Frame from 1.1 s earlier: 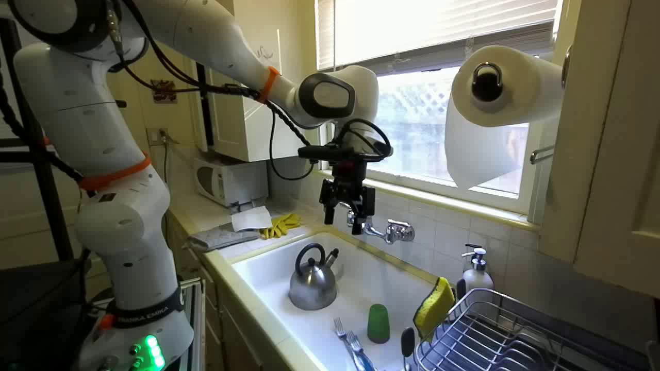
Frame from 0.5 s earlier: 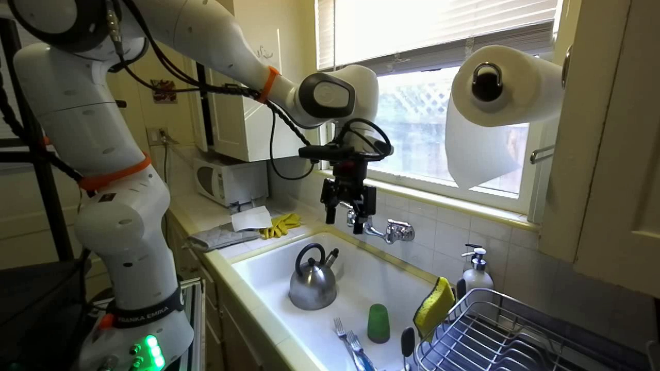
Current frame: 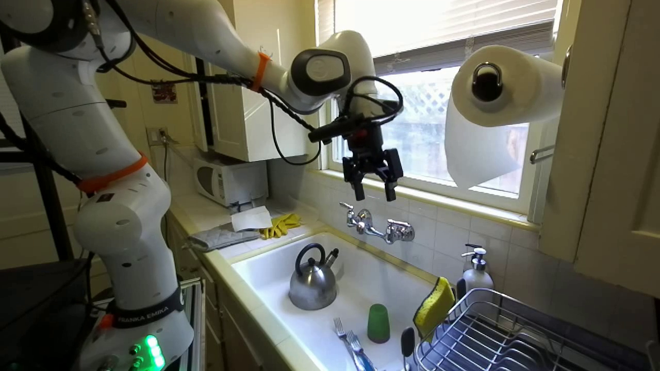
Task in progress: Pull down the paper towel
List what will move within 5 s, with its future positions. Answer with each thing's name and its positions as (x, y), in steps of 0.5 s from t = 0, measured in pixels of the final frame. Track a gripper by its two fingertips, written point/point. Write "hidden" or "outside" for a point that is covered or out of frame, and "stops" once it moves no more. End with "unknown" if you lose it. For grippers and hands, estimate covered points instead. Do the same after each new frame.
white paper towel roll with hanging sheet: (494, 113) (494, 113) (494, 113) (494, 113) (494, 113) (495, 113) (482, 130) (464, 154) (454, 163) (447, 168) (439, 172)
gripper: (391, 201)/(362, 201) (420, 149)/(389, 160) (436, 131)/(405, 146) (447, 120)/(415, 138) (457, 129)/(434, 141) (455, 129)/(451, 131) (438, 160)/(438, 160) (401, 203)/(401, 203) (370, 231)/(370, 231) (354, 242)/(353, 242) (339, 255)/(339, 255)

